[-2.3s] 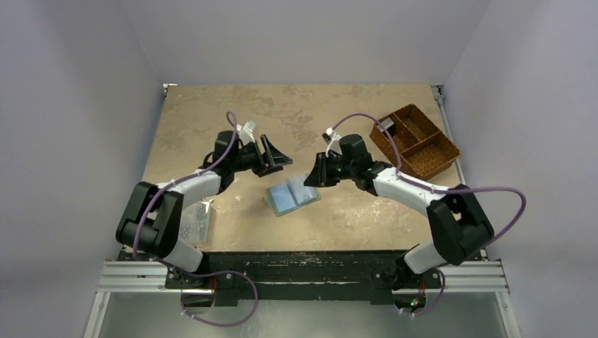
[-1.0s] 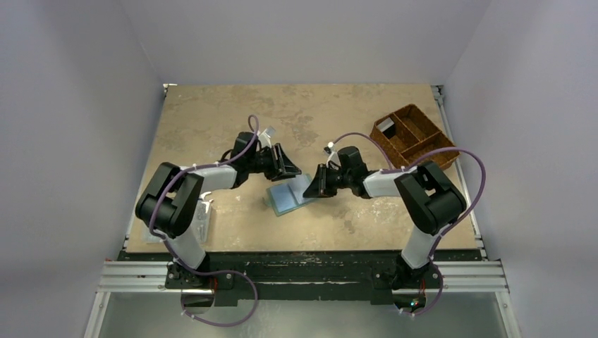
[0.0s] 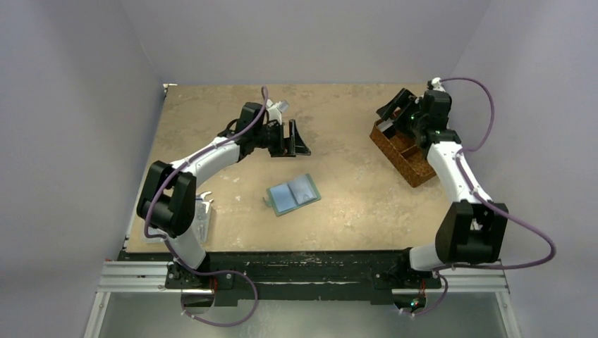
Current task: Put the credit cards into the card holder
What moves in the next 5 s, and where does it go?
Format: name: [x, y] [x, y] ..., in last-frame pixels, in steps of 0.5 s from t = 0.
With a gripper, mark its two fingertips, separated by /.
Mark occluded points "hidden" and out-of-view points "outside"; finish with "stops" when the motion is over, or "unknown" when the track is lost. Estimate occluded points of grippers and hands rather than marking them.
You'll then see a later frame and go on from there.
robot's left gripper: [296, 155]/[310, 153] [299, 171]/[314, 171] stops
robot's right gripper: [378, 112]/[395, 124] [380, 108]/[394, 128] [381, 109]/[393, 129] [379, 115]/[391, 135] [379, 109]/[389, 128] [382, 114]/[388, 127] [383, 113]/[389, 126] [384, 113]/[389, 126] [384, 114]/[389, 127] [388, 120]/[390, 127] [387, 115]/[391, 129]

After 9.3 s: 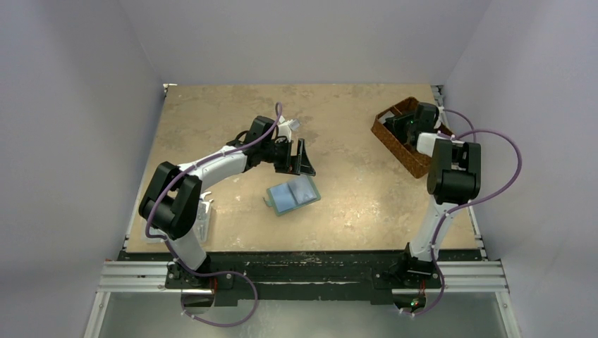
robot's right gripper: [388, 119]/[389, 125] [390, 115]/[391, 117] [392, 119]/[392, 119] [395, 122]/[395, 122] [399, 113]/[401, 116] [385, 113]/[392, 126] [383, 110]/[389, 123] [385, 114]/[388, 120] [386, 113]/[387, 115] [389, 114]/[389, 115] [393, 112]/[393, 112]

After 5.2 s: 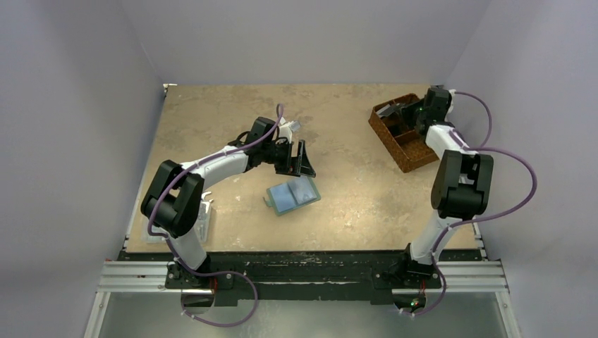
black credit card: [390, 110] [383, 118] [346, 126] [316, 141] [304, 148] [303, 152] [290, 176] [284, 193] [285, 197] stops
robot's left gripper: [300, 174]/[315, 174] [303, 176]/[317, 175] [302, 150]/[310, 144] [295, 156]/[299, 149] [299, 160]/[298, 155] [301, 159]/[301, 158] [288, 178]/[288, 177] [282, 198]/[283, 198] [282, 204]/[282, 203] stops
robot's right gripper: [396, 109]/[397, 110] [391, 116]/[391, 116] [350, 126]/[350, 126] [319, 142]/[319, 142] [312, 145]/[312, 145] [310, 147]/[310, 148] [306, 168]/[311, 169] [302, 181]/[303, 181] stops

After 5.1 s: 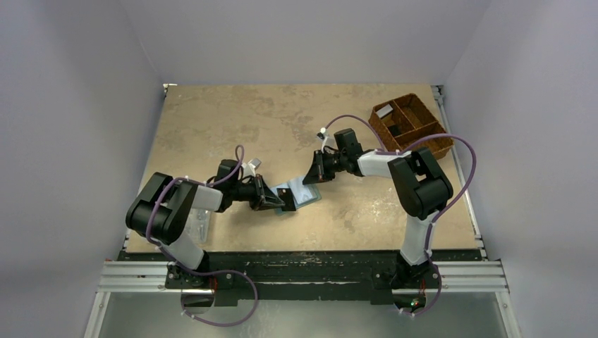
black credit card: [287, 199] [288, 198] [289, 197] [289, 194] [289, 193] [290, 193] [292, 193] [296, 193] [298, 192] stops
robot's left gripper: [284, 204]/[284, 203] [285, 202]/[285, 202] [286, 201]/[286, 200] [286, 199]/[287, 199] [286, 197]/[287, 197] [290, 198]/[290, 197] [291, 198]/[291, 197] [296, 199]/[296, 198] stops
robot's right gripper: [304, 182]/[305, 182] [304, 182]/[305, 182] [304, 182]/[305, 182] [304, 182]/[305, 182] [304, 182]/[305, 182] [304, 182]/[305, 182] [308, 181]/[311, 181] [311, 180]/[317, 180] [317, 181]/[325, 181] stops

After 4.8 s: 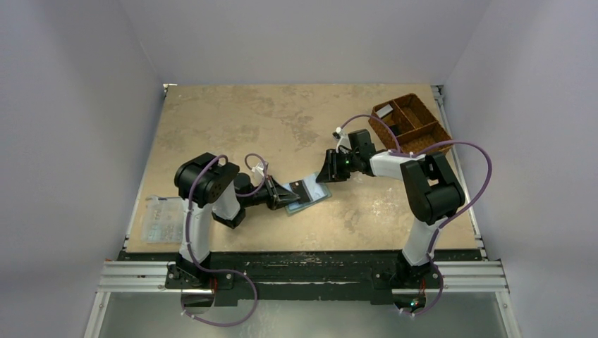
black credit card: [299, 191] [306, 190] [312, 187] [309, 188] [307, 189] [307, 191] [308, 194] [310, 196] stops
robot's left gripper: [300, 197]/[300, 197] [300, 197]/[301, 197] [312, 193]/[312, 192] [308, 193]/[319, 186] [298, 195]/[308, 192] [304, 198]/[318, 195] [298, 196]/[316, 193] [301, 197]/[319, 193] [306, 199]/[323, 196] [285, 190]/[305, 187] [287, 177]/[303, 176]
robot's right gripper: [316, 181]/[322, 181] [316, 182]/[320, 182] [317, 179]/[320, 179] [316, 179]/[320, 179] [314, 182]/[318, 182] [314, 181]/[316, 181] [313, 186]/[316, 186] [312, 187]/[320, 190] [312, 190]/[321, 193] [319, 186]/[331, 190] [319, 165]/[330, 167]

